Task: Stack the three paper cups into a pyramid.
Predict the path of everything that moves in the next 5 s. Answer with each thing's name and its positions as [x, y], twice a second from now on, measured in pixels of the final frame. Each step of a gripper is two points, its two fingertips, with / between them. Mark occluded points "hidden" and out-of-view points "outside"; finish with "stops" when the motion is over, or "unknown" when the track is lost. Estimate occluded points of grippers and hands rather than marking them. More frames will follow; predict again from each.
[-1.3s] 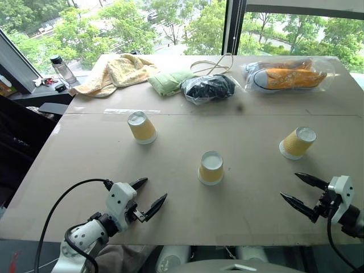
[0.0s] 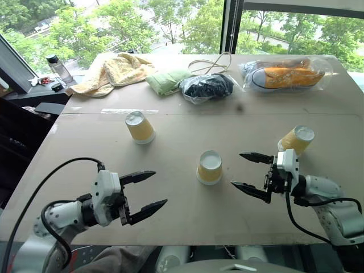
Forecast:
yellow paper cup: [211, 168] [207, 158] [201, 146] [205, 135] [210, 132] stops
yellow paper cup: [297, 143] [297, 143] [297, 143] [294, 141] [294, 141] [294, 141] [293, 140] [293, 140] [269, 134] [241, 132] [232, 134]
left gripper: [156, 172]/[167, 200] [151, 169]/[160, 198] [149, 164]/[158, 192] [147, 152]/[158, 175] [152, 143]/[163, 166] [175, 133]/[183, 159] [189, 129]/[196, 156] [193, 131]/[200, 159] [183, 135]/[191, 162] [172, 136]/[183, 161] [165, 135]/[180, 157]
right gripper: [230, 182]/[239, 154] [210, 166]/[219, 143] [196, 148]/[206, 131] [196, 135]/[208, 121] [209, 130]/[225, 113] [252, 124]/[277, 109] [280, 123]/[306, 114] [288, 127]/[307, 124] [264, 124]/[280, 118] [234, 123]/[248, 115] [226, 124]/[243, 113]

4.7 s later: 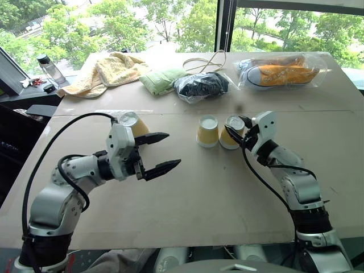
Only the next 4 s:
yellow paper cup: [208, 131] [208, 131] [210, 132] [211, 132] [211, 132] [216, 132] [211, 132] stops
yellow paper cup: [232, 133] [233, 134] [234, 134] [235, 134] [235, 134] [241, 135] [235, 134] stops
yellow paper cup: [136, 128] [136, 128] [138, 128] [140, 125] [140, 126] [198, 95] [230, 108] [230, 112] [230, 113]
left gripper: [169, 135]/[181, 160] [163, 135]/[180, 155] [126, 123]/[154, 129] [118, 115]/[144, 121] [127, 114]/[146, 117] [191, 75]/[206, 89] [230, 88]/[240, 104] [231, 90]/[241, 107] [228, 79]/[240, 100]
right gripper: [224, 125]/[238, 117] [227, 123]/[246, 110] [249, 156]/[262, 132] [249, 167]/[260, 139] [250, 168]/[262, 139] [266, 161]/[279, 135] [279, 157]/[296, 134] [280, 157]/[297, 135] [279, 156]/[296, 132]

